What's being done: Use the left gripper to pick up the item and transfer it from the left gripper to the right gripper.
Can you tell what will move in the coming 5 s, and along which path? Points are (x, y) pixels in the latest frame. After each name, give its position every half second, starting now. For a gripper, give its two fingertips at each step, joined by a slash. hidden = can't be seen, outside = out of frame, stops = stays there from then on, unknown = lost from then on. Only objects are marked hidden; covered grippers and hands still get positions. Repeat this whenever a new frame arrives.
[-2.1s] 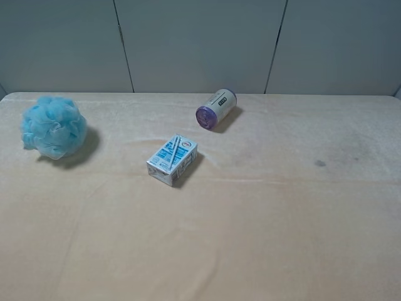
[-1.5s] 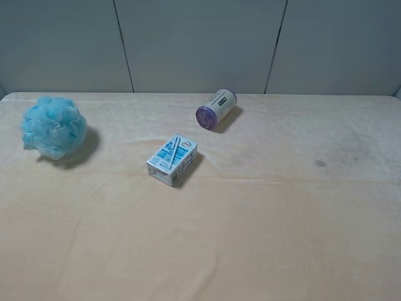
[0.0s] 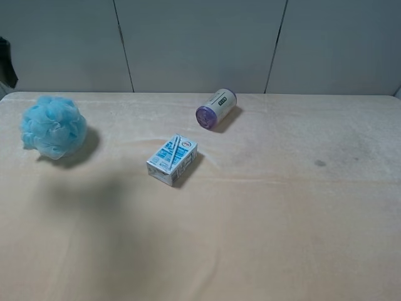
blue mesh bath sponge: (54, 127) (55, 128) (56, 128) (55, 125) (32, 89) (30, 68) (85, 62) (167, 75) (232, 108) (259, 105) (267, 96)
left gripper: (14, 87)/(0, 89) (47, 112)/(16, 110) (80, 137)/(33, 132) (72, 137)/(51, 134) (52, 104)/(30, 101) (50, 84)/(31, 80) (101, 79)/(86, 73) (177, 95)/(164, 88) (236, 130)/(225, 122) (260, 128)/(248, 123) (270, 124)/(257, 122)
right gripper: outside outside outside outside outside outside outside outside (346, 163)/(395, 139) (284, 152)/(320, 110) (266, 139)/(295, 100)

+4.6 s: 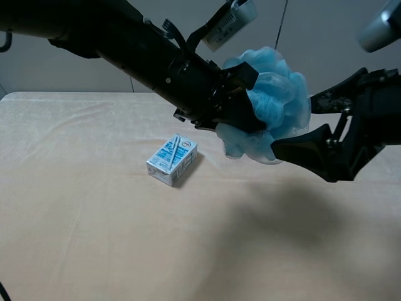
blue mesh bath sponge: (264, 104) (267, 94) (271, 85) (271, 82) (266, 81) stops
left gripper: (264, 128)/(253, 123) (271, 123)/(258, 122) (278, 118)/(263, 122) (277, 119)/(261, 123) (276, 104)/(241, 130) (210, 70)/(169, 100) (113, 31)/(79, 50) outside outside outside outside
right gripper: (272, 149)/(305, 105) (264, 137)/(293, 99) (257, 124)/(281, 93) (254, 118)/(274, 93) stops

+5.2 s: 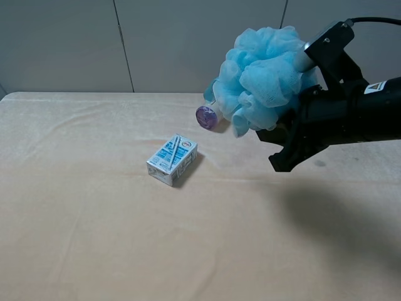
blue mesh bath sponge: (264, 79) (267, 75) (315, 76) (312, 97) (298, 122) (285, 146) (285, 147) stops
right gripper: (254, 115)/(272, 93) (256, 109)/(275, 89) (299, 103)/(317, 88) (299, 125)/(324, 113) (290, 154)/(321, 142) (281, 179)/(319, 169) (290, 138)/(336, 130) (314, 97)/(370, 92) outside outside outside

